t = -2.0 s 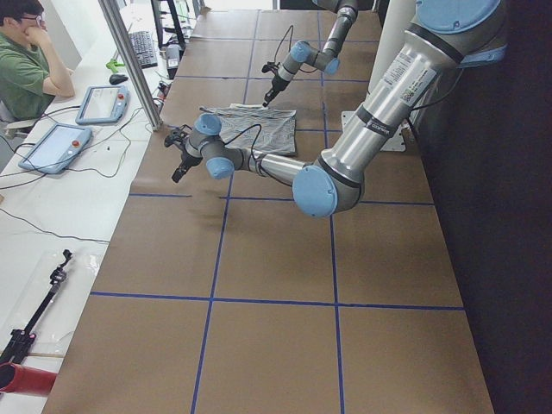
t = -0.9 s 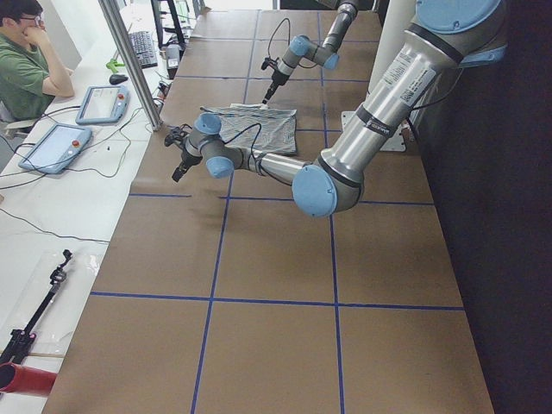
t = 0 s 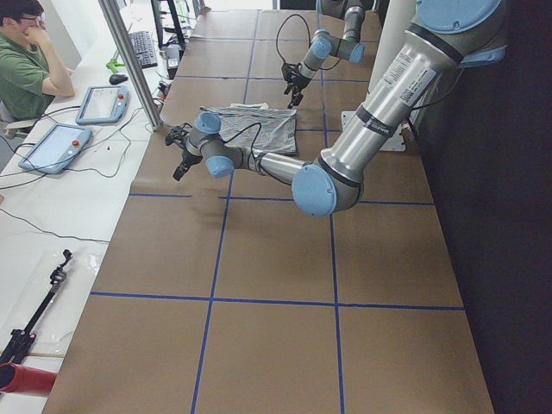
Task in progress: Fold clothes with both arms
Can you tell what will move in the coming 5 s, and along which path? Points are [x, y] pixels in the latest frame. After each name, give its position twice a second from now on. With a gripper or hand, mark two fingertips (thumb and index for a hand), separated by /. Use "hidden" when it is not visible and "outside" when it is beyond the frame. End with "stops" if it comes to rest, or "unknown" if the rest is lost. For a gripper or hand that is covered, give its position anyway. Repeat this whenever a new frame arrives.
person's hand: [26, 32]/[38, 21] [26, 32]/[38, 21] [26, 32]/[39, 21] [28, 31]/[39, 21] [35, 28]/[40, 22] [36, 29]/[40, 19] [36, 30]/[41, 16] stops
robot's right gripper: [288, 108]/[285, 96] [294, 114]/[289, 101] [295, 115]/[290, 105] [295, 116]/[292, 109] [295, 117]/[292, 110] [294, 117]/[291, 111] [294, 117]/[291, 112] [291, 113]/[291, 113] [291, 107]/[290, 107] [294, 104]/[294, 103] [297, 108]/[294, 98]

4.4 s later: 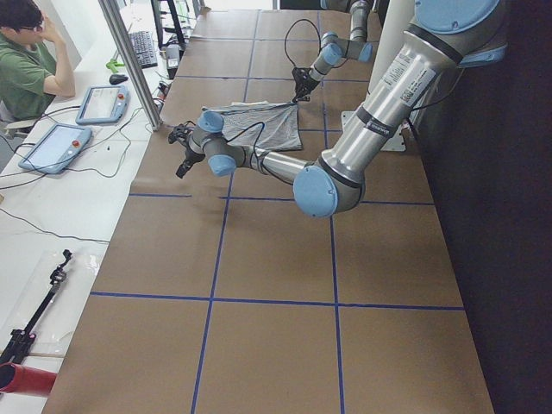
person's hand: [37, 31]/[41, 16] [38, 34]/[38, 23] [38, 36]/[35, 30] [40, 38]/[34, 35] [45, 32]/[42, 23] [49, 28]/[49, 15] [45, 35]/[47, 27] [39, 38]/[44, 31] [29, 35]/[39, 26] [29, 34]/[38, 23] [32, 34]/[38, 20]
robot's left gripper: [180, 177]/[193, 163] [181, 177]/[193, 164] [181, 177]/[194, 163] [197, 164]/[207, 147] [241, 146]/[246, 127] [281, 141]/[283, 124] [290, 148]/[291, 134] [291, 150]/[291, 138] [294, 149]/[293, 140] stops
robot's right gripper: [294, 103]/[294, 103] [297, 108]/[295, 100] [288, 103]/[284, 90] [276, 93]/[273, 82] [270, 85]/[270, 77] stops

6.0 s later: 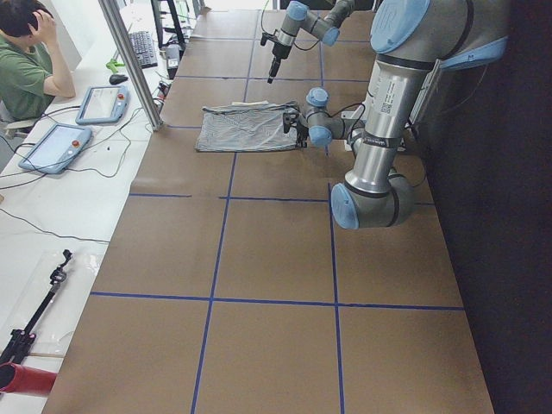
person's hand: [31, 29]/[34, 13] [35, 28]/[37, 14] [39, 26]/[41, 15] [47, 27]/[47, 17] [58, 28]/[58, 19] [54, 28]/[55, 18] [45, 26]/[48, 15] [36, 25]/[41, 13] [35, 25]/[40, 13] [34, 25]/[39, 13] [32, 26]/[36, 14]
robot's right gripper: [269, 84]/[270, 77] [269, 84]/[270, 77] [272, 87]/[277, 82] [281, 98]/[289, 94] [284, 107]/[293, 102] [285, 111]/[294, 106] [285, 111]/[294, 105] [285, 114]/[293, 107] stops

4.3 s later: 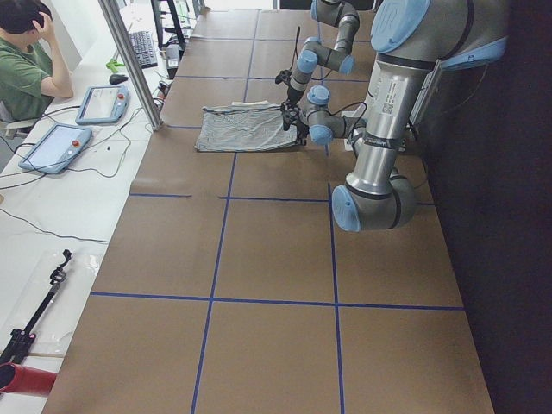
striped shirt: [248, 128] [248, 128] [248, 128] [248, 128] [249, 127] [249, 126] [254, 127] [263, 129] [260, 132] [256, 134] [254, 134]
person's hand: [34, 25]/[40, 13] [33, 26]/[37, 14] [31, 26]/[34, 15] [30, 27]/[32, 16] [32, 26]/[35, 16] [33, 25]/[37, 16] [32, 25]/[36, 16] [29, 26]/[32, 16] [31, 25]/[36, 16] [32, 25]/[39, 16] [22, 33]/[26, 24]
robot's left gripper: [297, 143]/[297, 143] [297, 143]/[297, 142] [297, 143]/[297, 143] [297, 143]/[297, 142] [297, 142]/[297, 142] [297, 138]/[297, 138] [306, 118]/[306, 118] [308, 113]/[308, 113] [282, 117]/[282, 116] [257, 126]/[257, 126] [245, 134]/[245, 134]
robot's right gripper: [284, 117]/[292, 110] [284, 117]/[291, 111] [284, 117]/[292, 111] [285, 118]/[292, 111] [288, 116]/[290, 114] [288, 114]/[289, 114] [292, 100]/[292, 99] [296, 94]/[296, 94] [277, 102]/[278, 101] [253, 107]/[253, 107] [245, 113]/[246, 112]

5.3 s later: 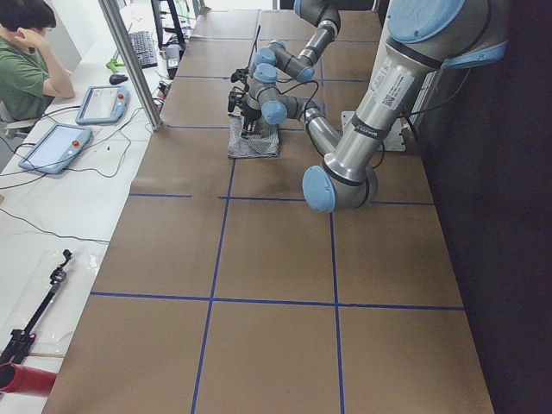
robot's left gripper: [243, 135]/[243, 135] [242, 139]/[242, 139] [242, 139]/[242, 138] [234, 141]/[237, 131] [227, 148]/[234, 132] [227, 148]/[234, 132] [227, 149]/[234, 133] [228, 148]/[235, 132] [227, 148]/[234, 132] [228, 149]/[235, 132] [232, 148]/[237, 132]
robot's right gripper: [243, 116]/[244, 115] [242, 117]/[243, 116] [242, 118]/[243, 117] [238, 120]/[245, 113] [245, 125]/[250, 113] [253, 127]/[254, 113] [258, 131]/[258, 117] [257, 130]/[257, 116] [243, 127]/[243, 112] [222, 119]/[224, 105] [214, 113]/[217, 101]

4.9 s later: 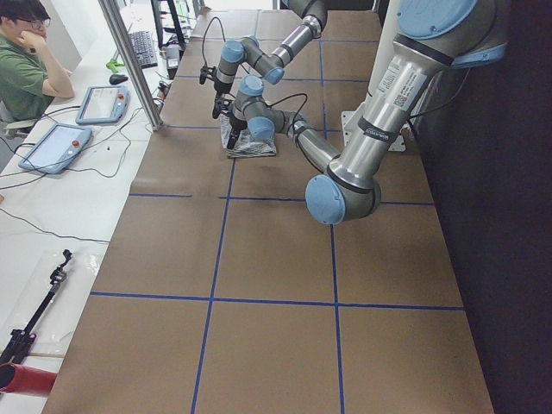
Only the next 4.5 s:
person's hand: [19, 39]/[23, 33] [19, 39]/[23, 33] [19, 39]/[23, 33] [19, 39]/[23, 33] [19, 39]/[23, 33] [19, 39]/[23, 33] [19, 39]/[23, 33] [21, 38]/[25, 31] [33, 29]/[37, 20] [34, 30]/[36, 16]
robot's left gripper: [229, 149]/[235, 132] [238, 150]/[242, 134] [237, 153]/[240, 139] [228, 159]/[232, 145] [209, 171]/[215, 158] [200, 172]/[207, 158] [197, 168]/[207, 153] [179, 182]/[196, 168] [148, 220]/[174, 205] [182, 283]/[203, 260]
robot's right gripper: [216, 115]/[218, 103] [212, 109]/[216, 98] [213, 108]/[216, 97] [213, 108]/[217, 97] [214, 108]/[217, 97] [215, 106]/[219, 95] [224, 86]/[226, 77] [240, 38]/[238, 30] [257, 5]/outside [276, 8]/[274, 0]

